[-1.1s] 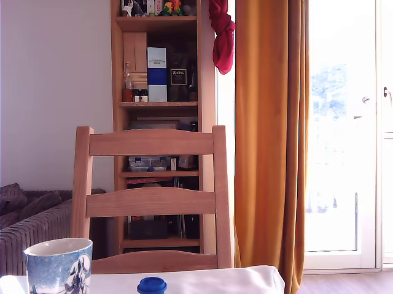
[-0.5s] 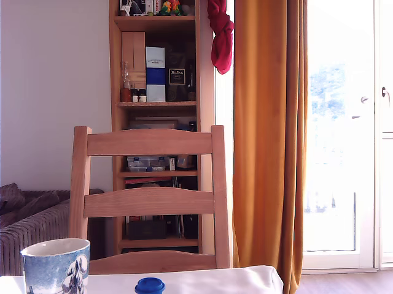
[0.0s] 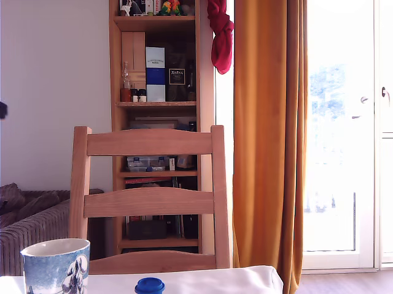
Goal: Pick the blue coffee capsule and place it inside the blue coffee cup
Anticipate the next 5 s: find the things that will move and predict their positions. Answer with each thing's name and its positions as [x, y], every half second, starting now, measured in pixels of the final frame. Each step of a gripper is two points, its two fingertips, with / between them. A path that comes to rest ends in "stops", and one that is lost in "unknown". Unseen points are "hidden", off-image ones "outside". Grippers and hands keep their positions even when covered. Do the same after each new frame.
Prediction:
gripper: [3, 114]/[3, 114] [51, 183]/[52, 182] [110, 206]/[135, 192] [118, 250]/[172, 234] [127, 274]/[186, 263] outside/[173, 286] [129, 278]/[183, 267] outside outside outside [149, 279]/[174, 276]

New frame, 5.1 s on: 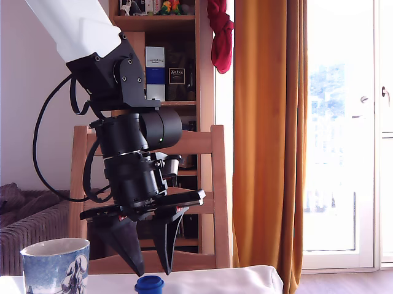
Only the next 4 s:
blue coffee capsule: [149, 291] [149, 291] [149, 291] [148, 291] [146, 246] [111, 217] [72, 217] hidden hidden
gripper: [145, 279]/[170, 277] [136, 274]/[176, 274] outside outside [145, 259]/[167, 258] [100, 223]/[120, 223] [66, 221]/[86, 222] [46, 224]/[71, 225] [51, 220]/[70, 221]

